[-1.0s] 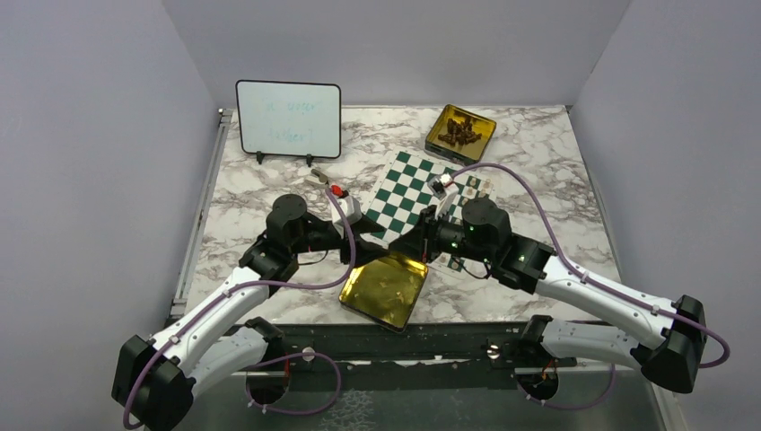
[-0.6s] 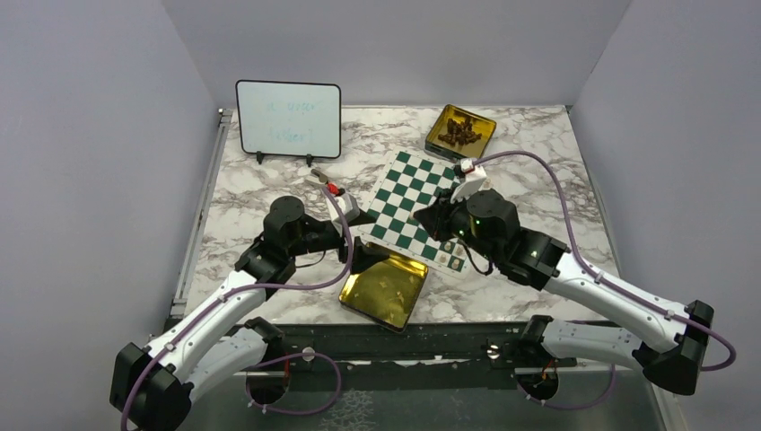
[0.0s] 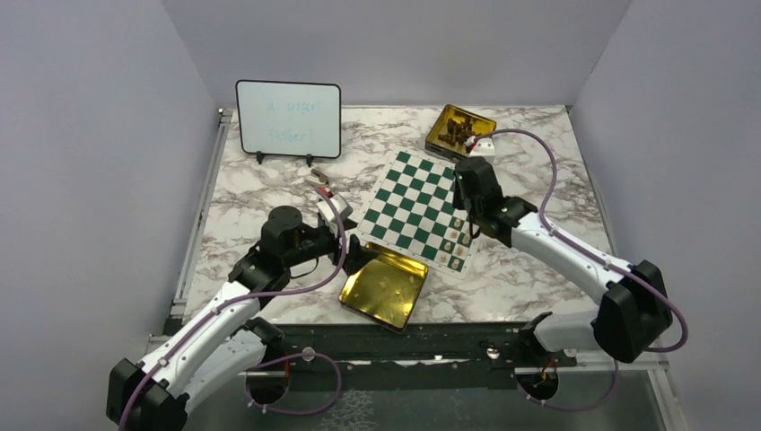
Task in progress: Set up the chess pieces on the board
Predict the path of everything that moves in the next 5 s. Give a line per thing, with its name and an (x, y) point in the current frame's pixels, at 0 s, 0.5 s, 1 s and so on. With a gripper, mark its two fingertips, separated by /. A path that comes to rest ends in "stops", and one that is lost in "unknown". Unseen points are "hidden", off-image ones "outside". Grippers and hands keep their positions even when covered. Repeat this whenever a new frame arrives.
robot's left gripper: (359, 225)/(379, 251) (351, 222)/(374, 247) (350, 223)/(373, 248) (350, 224)/(373, 249) (350, 224)/(373, 249) (350, 224)/(373, 249) (350, 224)/(373, 249) (350, 224)/(373, 249) (350, 224)/(373, 249) (345, 211)/(373, 230) (334, 191)/(366, 201)
robot's right gripper: (458, 189)/(461, 189) (462, 197)/(464, 197) (462, 204)/(464, 204) (462, 208)/(464, 209) (461, 208)/(463, 208) (462, 209)/(465, 209) (462, 208)/(465, 208) (460, 207)/(467, 208) (457, 196)/(471, 198) (456, 172)/(491, 177) (461, 207)/(492, 205)

